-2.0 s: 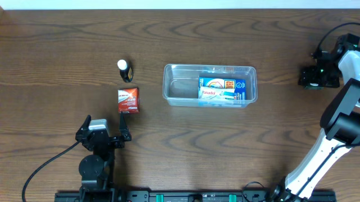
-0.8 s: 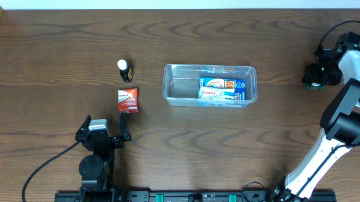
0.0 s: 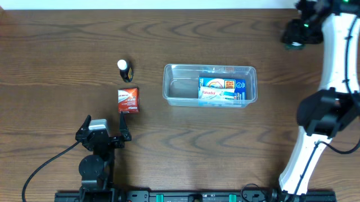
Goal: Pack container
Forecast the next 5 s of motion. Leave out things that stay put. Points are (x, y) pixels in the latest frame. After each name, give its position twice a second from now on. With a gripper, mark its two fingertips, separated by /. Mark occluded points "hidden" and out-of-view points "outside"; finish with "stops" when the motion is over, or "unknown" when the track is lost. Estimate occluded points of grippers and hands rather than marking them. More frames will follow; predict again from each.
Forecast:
small green box with round white label: (294, 42) (240, 55) (242, 68) (244, 78) (244, 81) (245, 83) (245, 84) (245, 84) (245, 84) (246, 84) (249, 82)
clear plastic container: (210, 85) (210, 85) (210, 85) (210, 85) (212, 85) (213, 85) (213, 85) (213, 85) (213, 85) (215, 85) (218, 84)
robot's right gripper: (281, 39)/(296, 39) (230, 54)/(246, 54) (226, 70)/(242, 69) (236, 78)/(251, 77) (235, 80)/(255, 78) (238, 79)/(254, 78) (240, 80)/(240, 80) (234, 78)/(234, 78) (234, 80)/(234, 80) (237, 82)/(237, 82) (234, 80)/(238, 78)

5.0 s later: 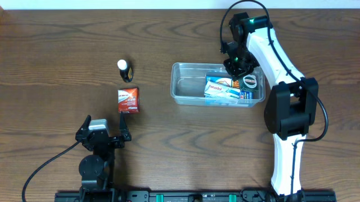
robot's right gripper: (234, 80)/(238, 78) (232, 77)/(232, 77) (225, 82)/(225, 82) (219, 78)/(219, 78) (218, 68)/(218, 68) (222, 53)/(222, 53) (198, 83)/(198, 83) (202, 96)/(202, 96) (211, 95)/(211, 95) (206, 77)/(206, 77) (261, 45)/(261, 45)

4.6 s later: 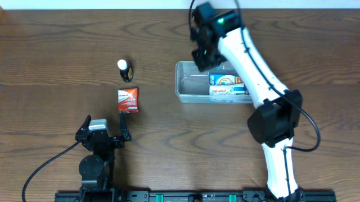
robot's left gripper: (90, 116)/(121, 113) (90, 116)/(121, 113) (90, 116)/(121, 113) (90, 116)/(121, 113) (90, 116)/(121, 113) (86, 112)/(117, 108) (74, 66)/(111, 64) (89, 49)/(123, 48) (101, 82)/(131, 79) (109, 96)/(135, 93) (110, 100)/(136, 97)
robot's right gripper: (205, 67)/(205, 67) (275, 49)/(275, 49) (288, 53)/(317, 60) (291, 50)/(319, 57) stops

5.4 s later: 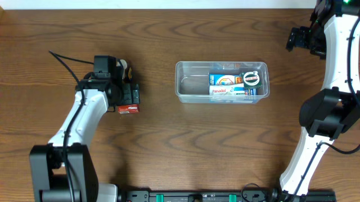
red medicine box: (128, 101) (128, 101) (128, 101) (129, 101) (128, 107) (130, 88) (168, 49) (199, 61) (200, 69) (201, 76) (202, 77)
robot's left gripper: (111, 97)/(136, 95) (113, 97)/(137, 96) (116, 100)/(139, 99) (118, 104)/(138, 103) (119, 111)/(137, 110) (122, 90)/(139, 88) (161, 51)/(177, 50) (191, 63)/(206, 63) (198, 78)/(211, 79) stops

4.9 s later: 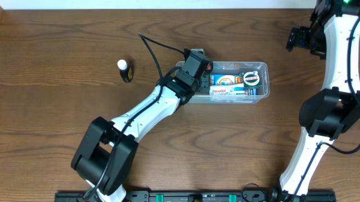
red medicine box: (202, 77) (202, 77) (202, 78) (202, 78) (201, 80) (200, 83) stops
robot's left gripper: (196, 76)/(209, 76) (194, 76)/(212, 77) (194, 75)/(212, 76) (194, 75)/(211, 76) (192, 76)/(209, 77) (191, 76)/(210, 77) (200, 77)/(200, 77) (199, 71)/(199, 71) (135, 52)/(146, 51) (112, 57)/(126, 56) (162, 61)/(163, 61)

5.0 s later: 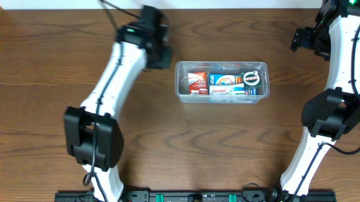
small green box with round white label: (251, 79) (249, 79) (247, 79) (244, 80) (243, 80) stops
red medicine box: (198, 84) (196, 84) (193, 84) (191, 84) (190, 84) stops
clear plastic container: (222, 82) (220, 82) (217, 82) (215, 82) (214, 82) stops
white Panadol box: (227, 90) (225, 91) (222, 91) (220, 91) (219, 91) stops
flat blue box: (232, 85) (230, 85) (228, 85) (226, 85) (225, 85) stops
robot's left gripper: (162, 61)/(163, 61) (181, 72)/(182, 72) (182, 77)/(182, 77) (174, 78)/(174, 78) (170, 78)/(171, 78) (169, 58)/(169, 59) (101, 44)/(121, 42) (109, 57)/(128, 56) (112, 63)/(131, 63) (118, 67)/(130, 67) (119, 67)/(128, 67)

